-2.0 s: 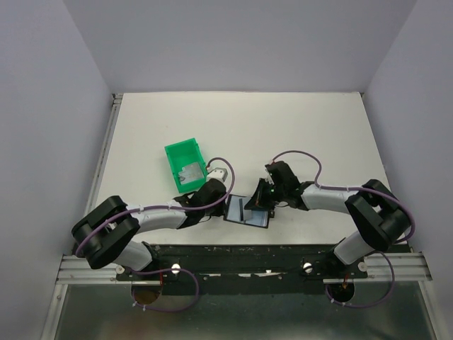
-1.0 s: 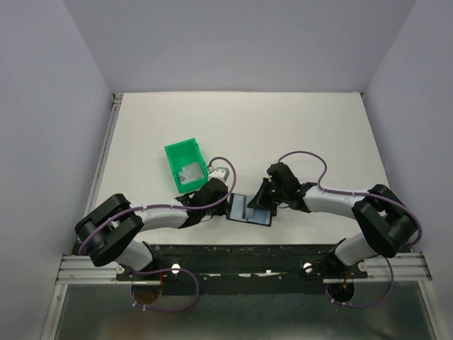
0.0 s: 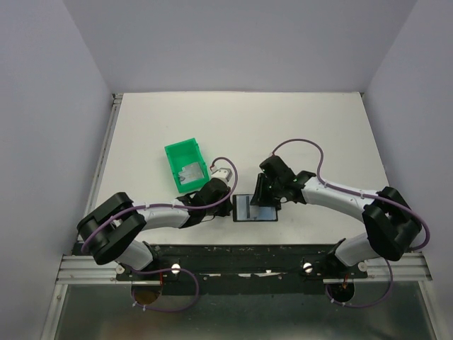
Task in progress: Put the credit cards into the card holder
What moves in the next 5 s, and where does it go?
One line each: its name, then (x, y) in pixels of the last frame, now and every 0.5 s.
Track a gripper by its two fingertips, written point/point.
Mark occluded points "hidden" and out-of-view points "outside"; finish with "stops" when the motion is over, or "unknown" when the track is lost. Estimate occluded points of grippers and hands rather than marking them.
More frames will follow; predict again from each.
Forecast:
green plastic bin: (187, 165) (187, 165) (187, 165) (187, 165) (187, 165) (187, 165) (187, 165) (187, 165) (188, 165) (193, 169) (196, 180)
silver printed credit card: (190, 173) (190, 173) (190, 173) (190, 173) (190, 173) (190, 173) (190, 173) (190, 173) (191, 173) (195, 177) (198, 188)
silver printed credit card: (191, 174) (191, 174) (191, 174) (191, 174) (191, 174) (191, 174) (191, 174) (191, 174) (192, 174) (195, 178) (199, 189)
robot's left gripper: (233, 207)/(233, 207) (234, 207)/(234, 207) (235, 207)/(235, 207) (235, 207)/(235, 207) (233, 208)/(233, 208) (207, 179)/(213, 179) (161, 172)/(174, 166) (166, 170)/(175, 164) (174, 165)/(176, 164) (182, 169)/(182, 169) (183, 179)/(183, 179)
robot's right gripper: (252, 203)/(259, 204) (258, 205)/(263, 206) (255, 205)/(258, 205) (248, 207)/(250, 207) (249, 200)/(254, 200) (255, 194)/(261, 194) (258, 195)/(265, 196) (260, 198)/(267, 198) (259, 198)/(267, 198) (253, 202)/(260, 202) (228, 216)/(229, 216)

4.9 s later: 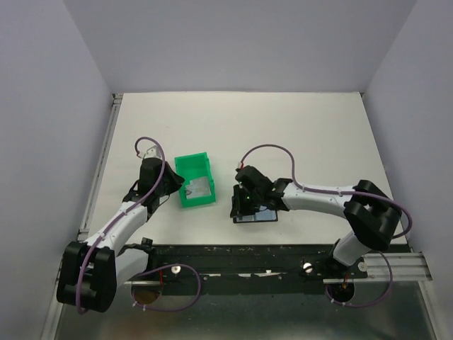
green plastic bin: (195, 180) (199, 183) (206, 191) (211, 197) (217, 182) (223, 159) (225, 165) (226, 181) (218, 189) (205, 192) (204, 190)
silver printed credit card: (197, 187) (201, 191) (208, 198) (213, 205) (220, 190) (227, 167) (228, 170) (227, 184) (216, 189) (200, 189) (198, 188)
silver printed credit card: (198, 188) (201, 191) (208, 199) (213, 206) (220, 191) (227, 168) (228, 171) (227, 185) (216, 190) (201, 190) (199, 190)
robot's left gripper: (183, 178)/(183, 178) (187, 181)/(187, 181) (198, 190)/(198, 190) (198, 197)/(198, 197) (203, 196)/(203, 196) (210, 163)/(210, 163) (212, 172)/(212, 172) (213, 181)/(213, 181) (203, 184)/(203, 184) (192, 192)/(192, 192) (191, 188)/(191, 188)
robot's right gripper: (232, 214)/(234, 214) (234, 214)/(234, 214) (258, 214)/(258, 214) (237, 199)/(240, 199) (238, 183)/(242, 183) (268, 172)/(273, 172) (286, 179)/(290, 179) (280, 180)/(285, 180) (246, 179)/(255, 176) (207, 184)/(214, 181) (198, 189)/(204, 187)

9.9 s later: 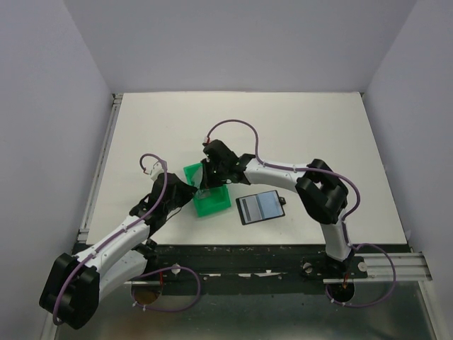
robot's right gripper: (201, 188)/(201, 188) (207, 188)/(207, 188) (211, 187)/(211, 187) (214, 187)/(214, 187) (212, 184)/(212, 184) (209, 183)/(209, 183) (211, 186)/(211, 186) (207, 185)/(209, 185) (205, 185)/(208, 184) (203, 180)/(204, 180) (209, 182)/(209, 182)

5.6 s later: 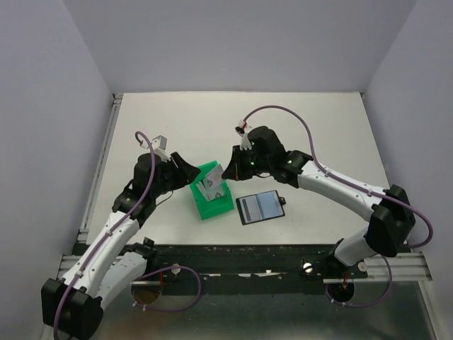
silver printed credit card: (214, 177) (227, 201) (231, 206) (232, 205) (234, 204) (235, 192) (232, 172) (233, 169) (235, 170) stops
robot's left gripper: (193, 172)/(200, 170) (208, 167)/(214, 169) (222, 183)/(222, 188) (229, 197)/(229, 202) (231, 202)/(231, 202) (231, 186)/(231, 186) (228, 171)/(228, 171) (230, 169)/(230, 169) (231, 169)/(231, 169) (233, 169)/(233, 169) (238, 170)/(238, 170)
robot's right gripper: (223, 176)/(223, 176) (241, 199)/(241, 199) (246, 203)/(246, 203) (247, 201)/(247, 201) (247, 199)/(247, 199) (249, 183)/(252, 178) (244, 176)/(250, 174) (240, 172)/(244, 172) (239, 168)/(239, 168) stops

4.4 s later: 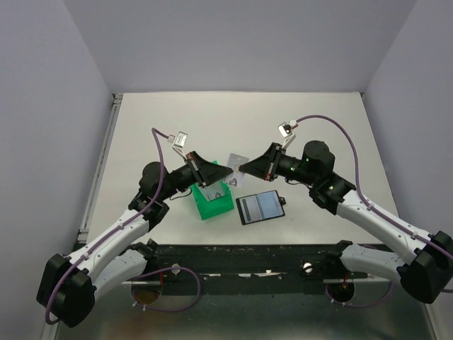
silver printed credit card: (236, 170) (237, 170) (238, 171) (238, 171) (239, 172) (239, 172) (240, 173) (243, 176) (262, 177) (274, 182) (278, 187)
silver credit card with dark stripe: hidden hidden (237, 171) (238, 171) (238, 171) (238, 172) (238, 173) (237, 175) (230, 173) (232, 172) (241, 191)
robot's left gripper: (232, 169)/(232, 169) (238, 169)/(238, 169) (238, 170)/(238, 170) (240, 169)/(240, 169) (239, 169)/(239, 169) (238, 169)/(238, 169) (237, 168)/(237, 168) (237, 170)/(237, 170) (228, 167)/(228, 167) (230, 162)/(230, 162) (241, 190)/(241, 190)
robot's right gripper: (240, 168)/(240, 168) (241, 167)/(241, 167) (239, 168)/(240, 168) (241, 168)/(241, 168) (241, 168)/(242, 168) (243, 169)/(243, 169) (245, 170)/(245, 170) (248, 172)/(248, 172) (270, 172)/(270, 172) (277, 180)/(277, 180) (281, 185)/(281, 185)

